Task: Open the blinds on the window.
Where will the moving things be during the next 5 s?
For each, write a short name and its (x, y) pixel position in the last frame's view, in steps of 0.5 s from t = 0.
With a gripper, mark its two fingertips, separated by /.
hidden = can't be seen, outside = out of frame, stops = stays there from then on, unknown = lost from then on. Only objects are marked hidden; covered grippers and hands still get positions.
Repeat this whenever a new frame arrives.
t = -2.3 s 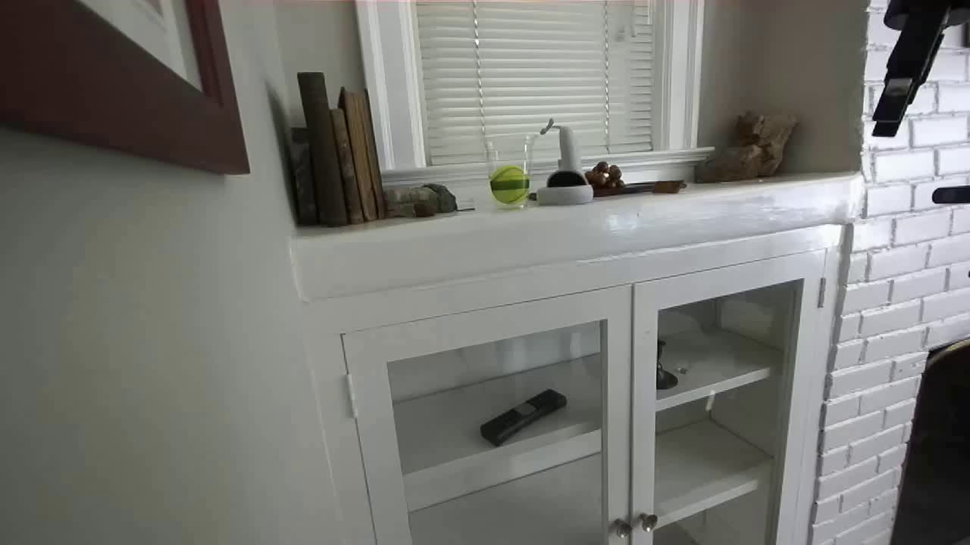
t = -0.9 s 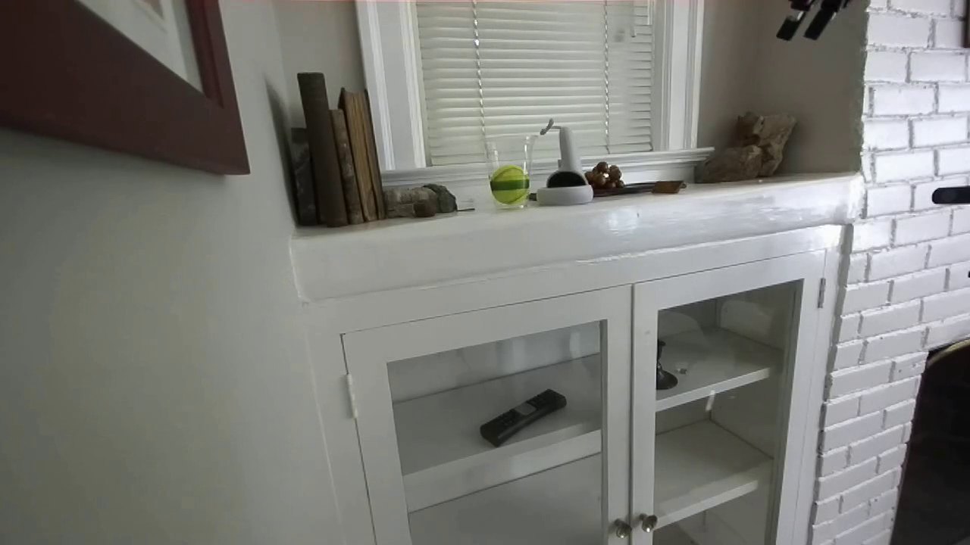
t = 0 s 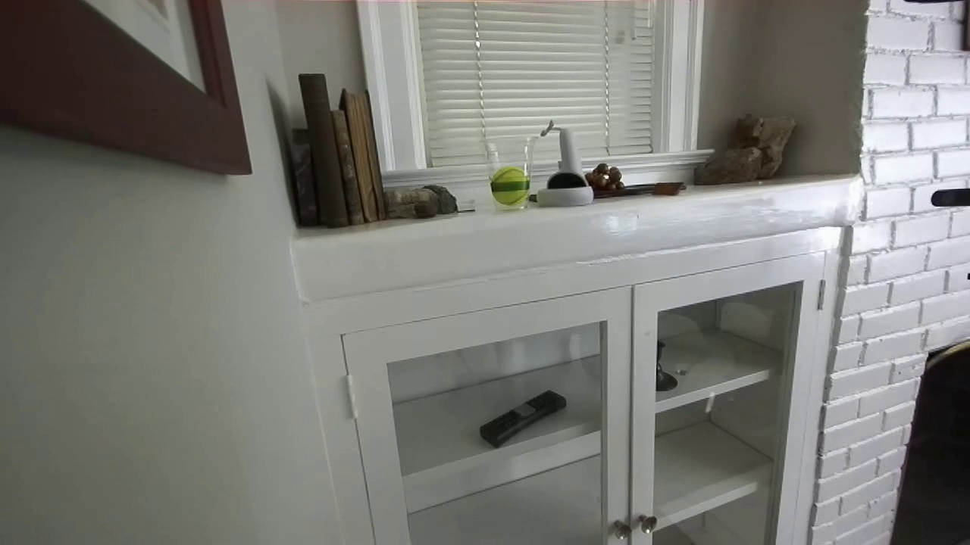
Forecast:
gripper: outside outside (712, 18)/(680, 24) (684, 9)/(651, 14) (665, 8)/(631, 12) (653, 14)/(620, 16) (643, 22)/(615, 23) (631, 26)/(617, 26) (623, 27)/(623, 27) (620, 30)/(620, 30) (615, 47)/(614, 47)

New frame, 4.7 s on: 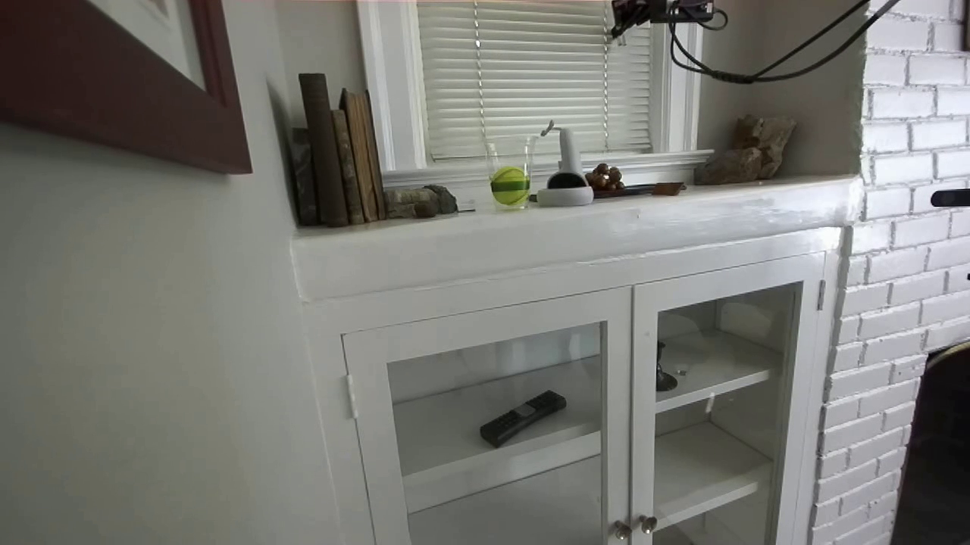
white window blinds: (538, 77) (538, 64) (537, 44) (535, 24) (535, 11) stops
white blind pull cord: (621, 26) (625, 36) (629, 51) (633, 70) (643, 82) stops
gripper: (615, 36)/(614, 36) (619, 61)/(618, 61) (623, 96)/(622, 96) (625, 132)/(624, 132) (638, 156)/(637, 156) (643, 167)/(642, 167) (649, 167)/(649, 167) (656, 165)/(650, 166) (671, 149)/(648, 156) (675, 106)/(642, 112) (673, 52)/(639, 51)

